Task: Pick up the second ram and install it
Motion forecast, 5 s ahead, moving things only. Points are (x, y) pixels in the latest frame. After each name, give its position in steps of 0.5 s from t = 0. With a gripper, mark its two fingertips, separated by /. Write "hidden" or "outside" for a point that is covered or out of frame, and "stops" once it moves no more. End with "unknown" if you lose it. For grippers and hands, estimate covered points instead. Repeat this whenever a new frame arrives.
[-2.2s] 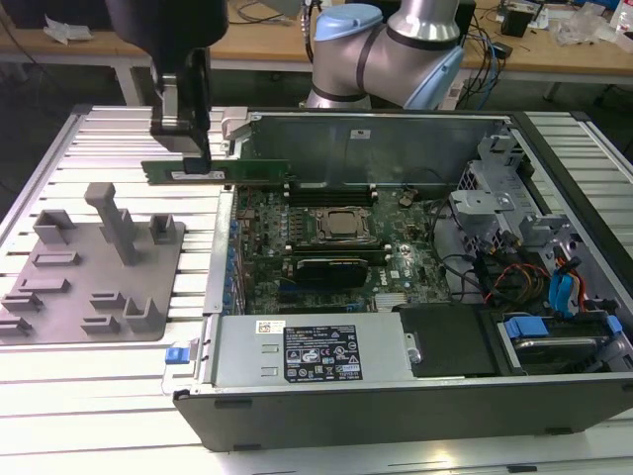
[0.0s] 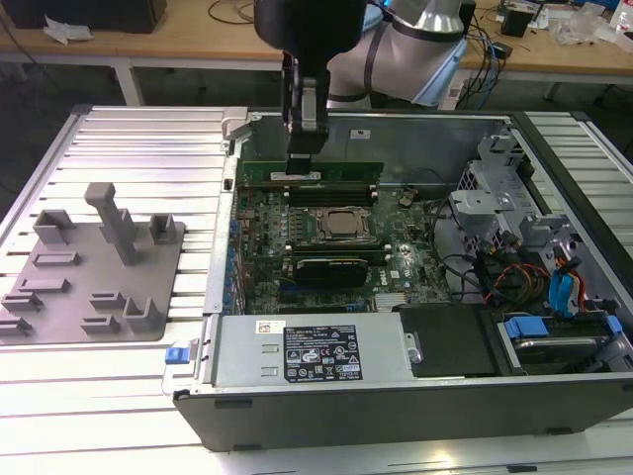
green RAM stick: (313, 173) (315, 174) (315, 177) (315, 181) (314, 184) (314, 187) (317, 189) (320, 191) (323, 192) (326, 194) (329, 196)
gripper: (290, 190)/(290, 190) (293, 191)/(294, 191) (293, 194)/(293, 194) (293, 198)/(293, 198) (292, 202)/(292, 202) (292, 203)/(292, 204) (291, 206)/(291, 206) (295, 207)/(295, 208) (302, 208)/(302, 208) (307, 209)/(307, 209) (311, 210)/(311, 210)

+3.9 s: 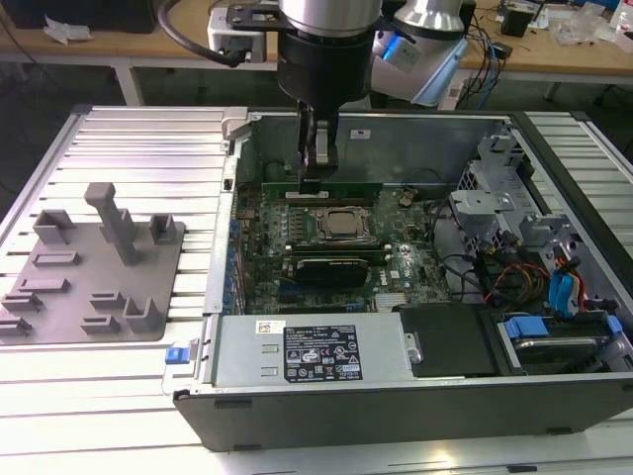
green RAM stick: (322, 192) (326, 194) (329, 196) (332, 198) (335, 200) (336, 202) (336, 203) (336, 204) (335, 205) (335, 208) (334, 211)
gripper: (300, 208)/(300, 208) (306, 209)/(306, 209) (310, 210)/(310, 210) (313, 210)/(313, 210) (314, 213)/(314, 214) (315, 219)/(315, 219) (314, 220)/(314, 220) (314, 220)/(314, 220) (314, 221)/(314, 221) (314, 223)/(314, 224) (313, 228)/(313, 229)

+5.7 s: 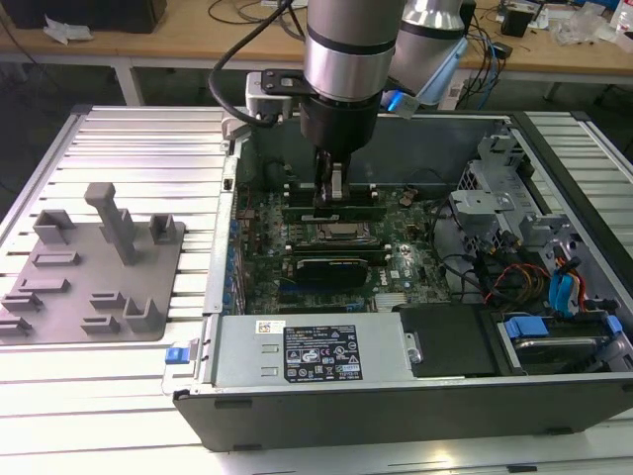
green RAM stick: (333, 214) (333, 219) (332, 222) (332, 224) (334, 227) (335, 230) (336, 233) (338, 236) stops
gripper: (313, 230)/(313, 230) (312, 234)/(312, 234) (312, 237)/(312, 237) (311, 239)/(311, 239) (311, 243)/(311, 243) (311, 244)/(311, 244) (312, 246)/(312, 246) (317, 249)/(317, 249) stops

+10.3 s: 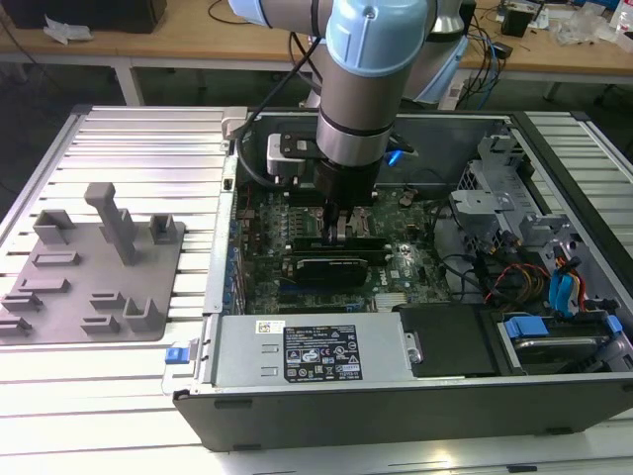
gripper: (319, 258)/(319, 258) (319, 258)/(319, 259) (319, 259)/(319, 259) (319, 256)/(319, 261) (320, 250)/(320, 255) (321, 244)/(321, 249) (321, 243)/(321, 247) (321, 244)/(321, 244) (331, 244)/(331, 244) stops

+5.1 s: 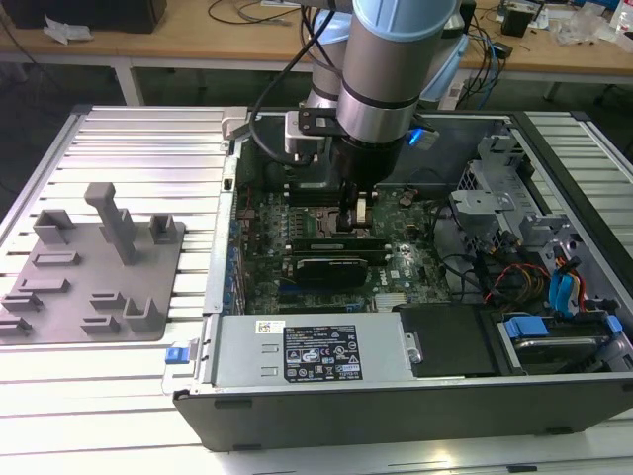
gripper: (335, 244)/(335, 244) (335, 244)/(335, 244) (339, 244)/(339, 244) (344, 244)/(344, 244) (349, 244)/(349, 244) (355, 244)/(355, 244) (361, 244)/(361, 244) (369, 244)/(369, 244) stops

